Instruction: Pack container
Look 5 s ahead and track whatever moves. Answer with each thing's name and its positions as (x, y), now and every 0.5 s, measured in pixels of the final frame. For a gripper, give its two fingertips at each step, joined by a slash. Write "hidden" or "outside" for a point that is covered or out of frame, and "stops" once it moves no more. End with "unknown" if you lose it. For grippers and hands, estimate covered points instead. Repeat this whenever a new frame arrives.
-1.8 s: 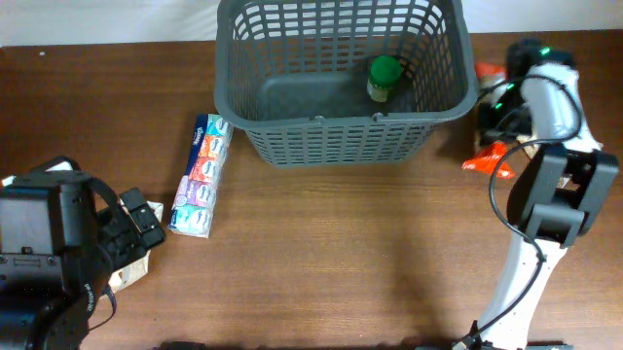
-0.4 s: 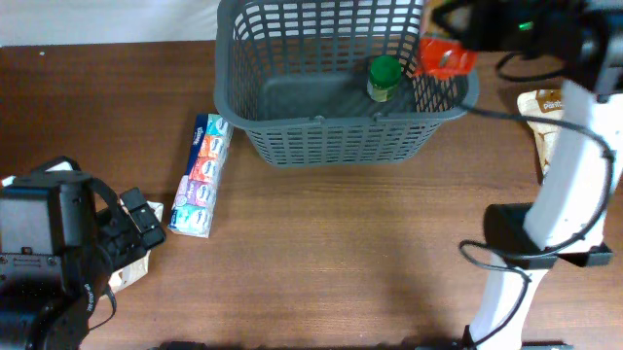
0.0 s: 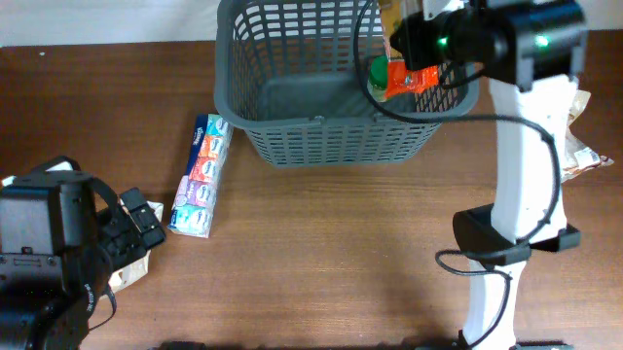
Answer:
spaghetti packet with orange ends: (403, 34) (373, 45) (345, 82) (343, 99) (342, 116) (341, 130) stops
robot's right gripper: (402, 38)/(405, 37) (387, 63)/(389, 61) (378, 102)/(379, 100) (368, 137)/(376, 97) (363, 102)/(376, 58) (406, 2)/outside (485, 31)/outside (494, 63)/(569, 38) (544, 42)/(621, 42) (602, 62)/outside (564, 98)/(618, 112)

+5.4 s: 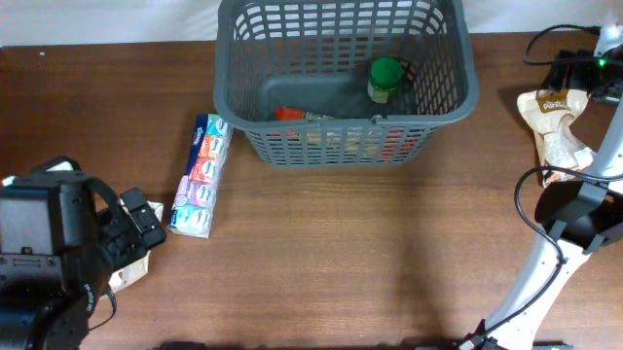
beige pouch with brown label: (561, 136) (561, 136) (561, 136) (561, 136) (561, 136) (561, 136) (560, 134) (558, 132) (558, 128) (560, 114) (558, 109)
robot's right gripper: (547, 87)/(596, 99) (552, 77)/(602, 77) (588, 93)/outside (570, 105)/(618, 104) (549, 122)/(594, 119) (536, 146)/(578, 144) (538, 145)/(573, 143) (554, 142)/(558, 143) (555, 141)/(555, 141) (563, 111)/(563, 111) (579, 69)/(579, 69)

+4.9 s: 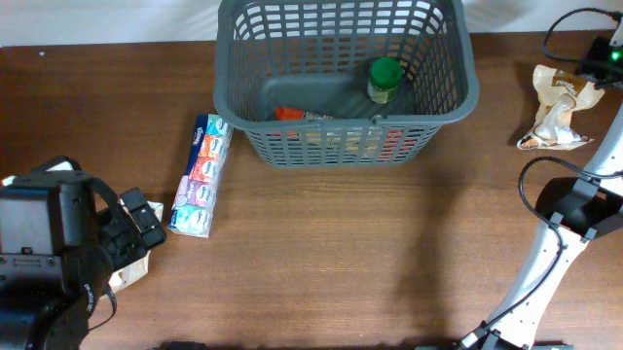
beige pouch with brown label: (559, 109) (557, 111) (555, 112) (554, 113) (554, 111) (556, 105) (586, 58) (493, 30) (387, 8) (358, 40) (351, 56)
robot's right gripper: (579, 69)/(579, 69) (566, 69)/(610, 85) (534, 116)/(574, 130) (527, 124)/(566, 138) (544, 129)/(551, 132) (547, 130)/(548, 131) (579, 66)/(579, 66) outside outside (358, 39)/(358, 39) (356, 68)/(357, 67)

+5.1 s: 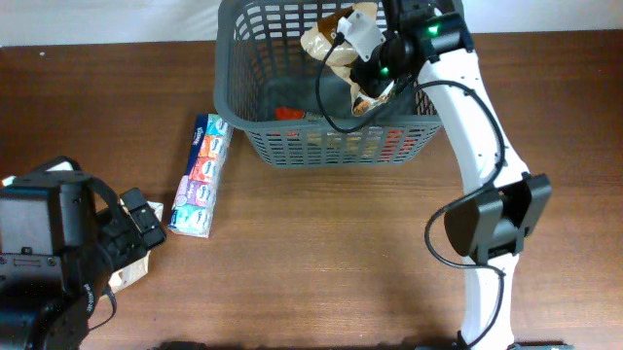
beige pouch with brown label: (350, 58) (347, 70) (343, 93) stops
robot's left gripper: (76, 241)/(142, 207) (76, 241)/(142, 207) (76, 241)/(142, 207) (76, 241)/(142, 207) (76, 241)/(142, 207) (76, 241)/(142, 207) (76, 241)/(142, 207) (76, 241)/(142, 207) (75, 228)/(140, 193) (83, 213)/(147, 179) (47, 159)/(114, 131)
robot's right gripper: (356, 72)/(357, 72) (353, 87)/(354, 86) (340, 106)/(367, 76) (345, 44)/(385, 13) (482, 33)/(540, 31) (599, 48)/outside (557, 101)/(602, 126) stops

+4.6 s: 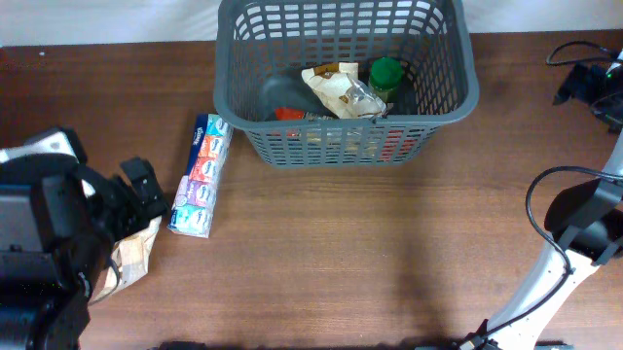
robot's left gripper: (81, 201)/(146, 168) (54, 157)/(116, 131) (108, 151)/(153, 137) (132, 141)/(175, 138) (143, 144)/(188, 145) (169, 151)/(212, 158) (173, 156)/(215, 162) (184, 165)/(224, 171) (188, 161)/(228, 169) (189, 162)/(228, 169) (192, 167)/(231, 174)

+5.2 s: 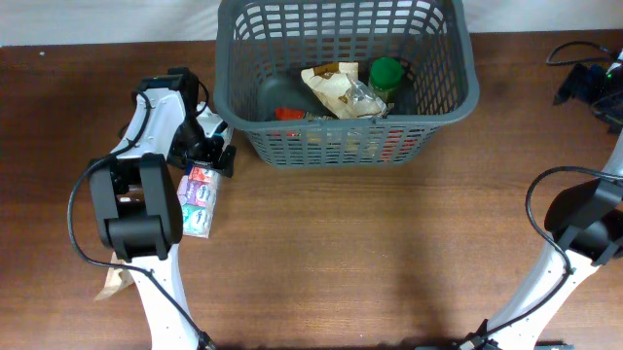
multicolour tissue multipack: (201, 175) (202, 174) (200, 172) (187, 151) (182, 93) (196, 55) (221, 37) (247, 19) (271, 22) (295, 38) (318, 54)
robot's left gripper: (192, 167)/(231, 174) (193, 164)/(231, 171) (209, 165)/(213, 166) (179, 144)/(184, 144) (190, 82)/(194, 81) (187, 21)/(192, 21) (160, 2)/(167, 2) outside outside outside (327, 34)/(332, 37)

